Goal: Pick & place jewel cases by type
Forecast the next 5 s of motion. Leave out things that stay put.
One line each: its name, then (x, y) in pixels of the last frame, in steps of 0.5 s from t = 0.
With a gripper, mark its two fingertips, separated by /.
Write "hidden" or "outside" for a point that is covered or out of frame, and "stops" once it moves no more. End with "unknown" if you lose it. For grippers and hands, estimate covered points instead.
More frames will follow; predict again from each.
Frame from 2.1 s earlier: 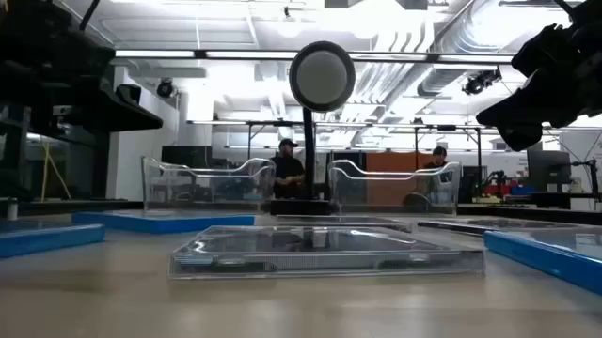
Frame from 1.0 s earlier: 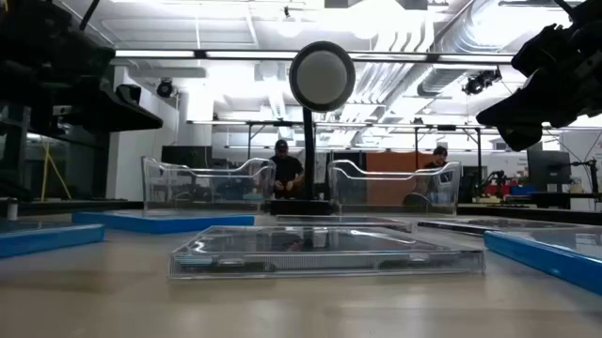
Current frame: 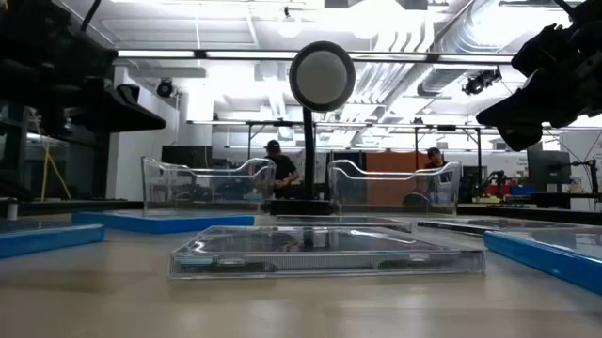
robot's left gripper: (165, 116)/(165, 116) (164, 115)/(164, 115) (175, 74)/(175, 74) (176, 68)/(176, 68) (176, 35)/(176, 35) (205, 0)/(205, 0) (250, 38)/(250, 38) (251, 114)/(251, 114) (247, 131)/(250, 114) (249, 145)/(258, 113) (282, 166)/(297, 133)
robot's right gripper: (480, 119)/(480, 119) (480, 119)/(480, 119) (480, 119)/(480, 119) (467, 89)/(467, 89) (452, 16)/(452, 16) (437, 7)/(437, 7) (455, 72)/(455, 72) (414, 132)/(419, 137) (399, 136)/(408, 148) (396, 138)/(414, 158) (386, 172)/(407, 193)

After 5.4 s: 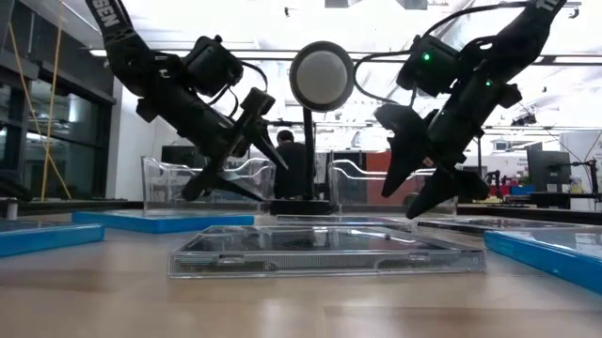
clear CD jewel case: (340, 223) (340, 223) (340, 223) (340, 223) (340, 223) (340, 223) (340, 223) (340, 223) (336, 222) (331, 221) (326, 221)
robot's left gripper: (268, 191)/(290, 161) (269, 200)/(292, 171) (257, 213)/(284, 185) (262, 221)/(289, 194) (278, 224)/(306, 198) (273, 228)/(302, 203) stops
robot's right gripper: (383, 197)/(405, 216) (378, 195)/(400, 213) (379, 196)/(402, 214) (378, 195)/(401, 214) (377, 205)/(401, 224) (369, 210)/(395, 232) (370, 210)/(395, 233) (365, 219)/(392, 242) (353, 206)/(376, 232) (348, 188)/(369, 214) (351, 180)/(371, 209)

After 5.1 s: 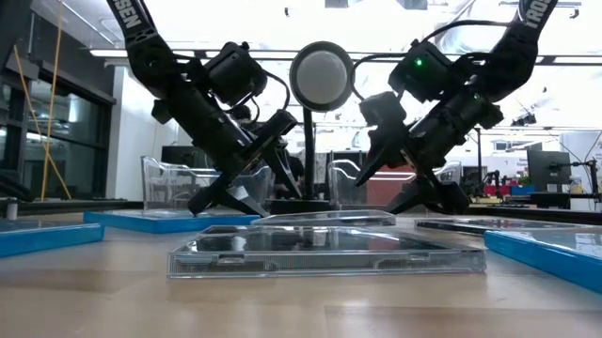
clear CD jewel case: (325, 221) (320, 196) (336, 185) (340, 189) (341, 189) (342, 188) (348, 174) (357, 132) hidden hidden hidden
robot's left gripper: (271, 229)/(299, 205) (271, 229)/(298, 206) (280, 222)/(307, 198) (282, 220)/(308, 197) (281, 221)/(307, 198) (285, 217)/(308, 194) (282, 206)/(303, 181) (272, 212)/(290, 190) (272, 212)/(287, 193) stops
robot's right gripper: (350, 179)/(371, 209) (344, 143)/(360, 174) (338, 139)/(354, 168) (347, 158)/(360, 178) (351, 164)/(357, 174) (353, 167)/(356, 171) (352, 145)/(354, 148) (367, 85)/(368, 88) (378, 19)/(378, 21) outside outside

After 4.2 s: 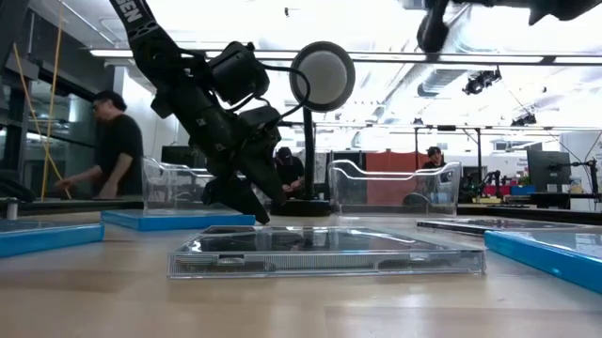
clear CD jewel case: hidden hidden hidden hidden hidden hidden hidden (450, 38) (429, 95) (399, 151) (389, 166)
robot's right gripper: outside outside outside outside outside outside outside (451, 5)/(452, 6) (416, 79)/(417, 80) (406, 124)/(407, 125) (389, 152)/(390, 153)

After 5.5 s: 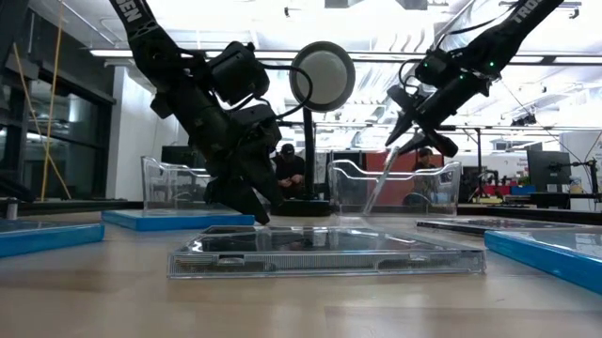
clear CD jewel case: (380, 181) (381, 211) stops
robot's left gripper: (271, 213)/(284, 194) (271, 213)/(284, 194) (272, 212)/(285, 193) (309, 176)/(320, 145) (309, 177)/(327, 141) (315, 174)/(335, 140) (387, 184)/(407, 144) (426, 197)/(448, 155) (414, 209)/(438, 171) (396, 226)/(423, 192) (430, 241)/(463, 207)
robot's right gripper: (385, 145)/(393, 153) (387, 126)/(398, 141) (407, 54)/(413, 72) (435, 38)/(441, 60) (481, 84)/(497, 102) (507, 100)/(528, 113) (517, 142)/(542, 157) (530, 152)/(558, 169) (540, 174)/(572, 186) (538, 189)/(572, 198) (541, 191)/(579, 198)

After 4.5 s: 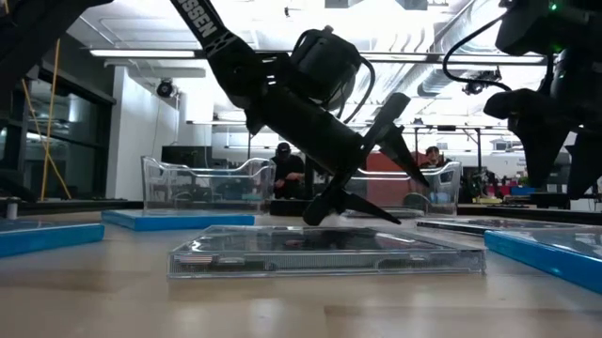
clear CD jewel case: (504, 227) (504, 227) (512, 227) (515, 227) (515, 227) (518, 219) (523, 206) (528, 193) (531, 189) (530, 189) (519, 181)
robot's left gripper: (396, 226)/(423, 192) (430, 241)/(463, 207) (443, 248)/(478, 214) (439, 248)/(474, 215) (437, 247)/(471, 214) (436, 247)/(470, 215) (435, 247)/(470, 215) (441, 243)/(475, 211) (441, 243)/(475, 211) (444, 237)/(477, 204) (427, 179)/(447, 152)
robot's right gripper: (538, 189)/(572, 198) (541, 191)/(579, 198) (549, 192)/(588, 199) (559, 220)/outside (575, 232)/outside (539, 206)/(577, 226) (537, 162)/(571, 190) (519, 123)/(544, 156) (533, 164)/(556, 184) (540, 170)/(546, 176) (530, 159)/(532, 162)

